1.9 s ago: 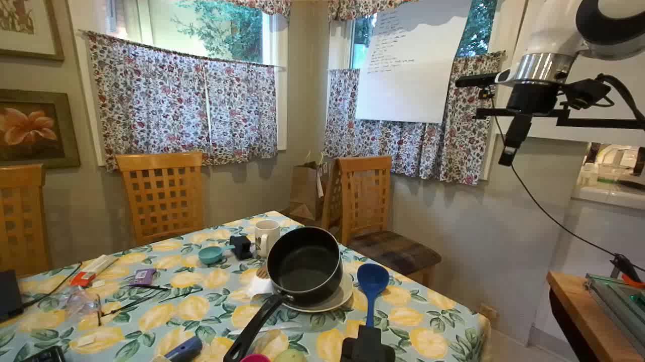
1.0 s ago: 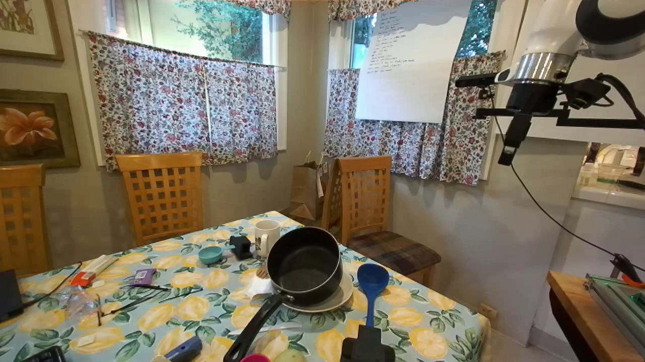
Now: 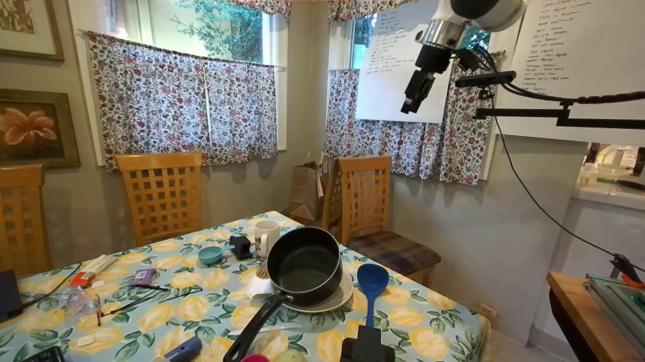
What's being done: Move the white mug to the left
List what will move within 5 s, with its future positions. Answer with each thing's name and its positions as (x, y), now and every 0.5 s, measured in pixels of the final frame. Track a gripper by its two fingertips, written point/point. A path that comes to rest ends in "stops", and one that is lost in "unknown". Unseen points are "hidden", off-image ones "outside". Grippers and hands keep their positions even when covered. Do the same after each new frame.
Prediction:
gripper: (414, 113)/(405, 114) (372, 110)/(354, 108) (364, 111)/(346, 110) (353, 122)/(329, 118) (335, 141)/(308, 138) (328, 162)/(300, 163) (326, 177)/(298, 178) (318, 213)/(291, 217) (322, 216)/(295, 221) (323, 216)/(300, 227) (321, 207)/(308, 221)

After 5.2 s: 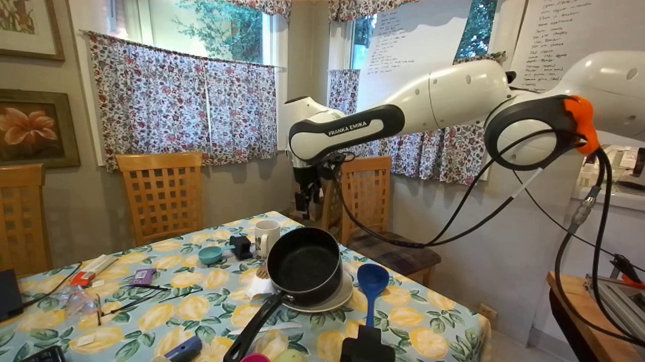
gripper: (318, 203)/(308, 218) (311, 199)/(306, 214) (307, 197)/(303, 213) (288, 190)/(291, 208) (270, 197)/(280, 214) (264, 210)/(278, 225) (274, 213)/(289, 229) (271, 217)/(286, 235) (268, 216)/(283, 234) (272, 225)/(288, 242) (275, 231)/(285, 241)

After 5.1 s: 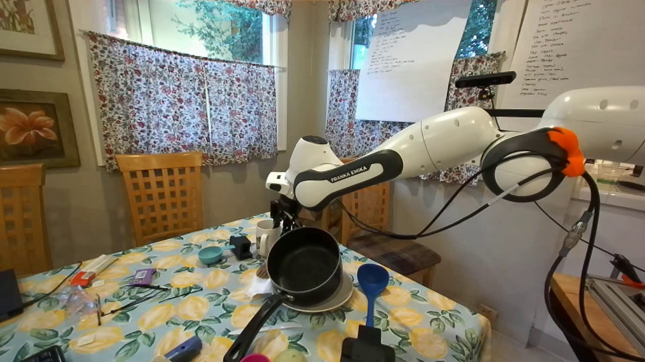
white mug: (268, 238) (267, 232) (237, 205) (219, 199) (216, 212) (214, 224) (209, 256) (203, 275) (189, 288) (194, 294) (214, 294)
gripper: (276, 232)/(283, 240) (279, 235)/(280, 237) (254, 205)/(256, 207) (222, 183)/(225, 185) (219, 177)/(222, 179) (231, 213)/(235, 215) (223, 254)/(226, 255) (218, 269)/(221, 271) (206, 281)/(209, 283) (217, 282)/(220, 284) (237, 284)/(240, 285)

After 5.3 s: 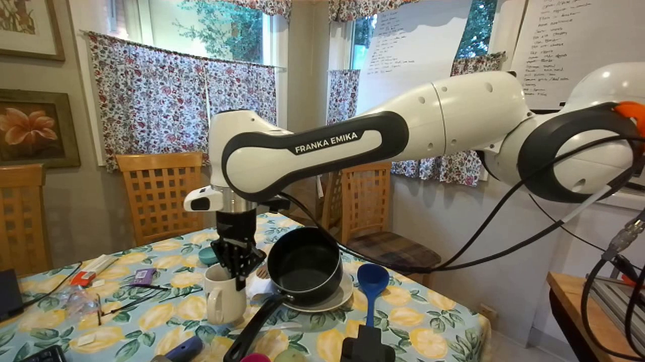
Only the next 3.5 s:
gripper: (239, 285)/(242, 287) (239, 286)/(242, 287) (234, 282)/(245, 287) (216, 257)/(242, 271) (221, 197)/(249, 213) (233, 188)/(258, 205) (234, 188)/(258, 205) unknown

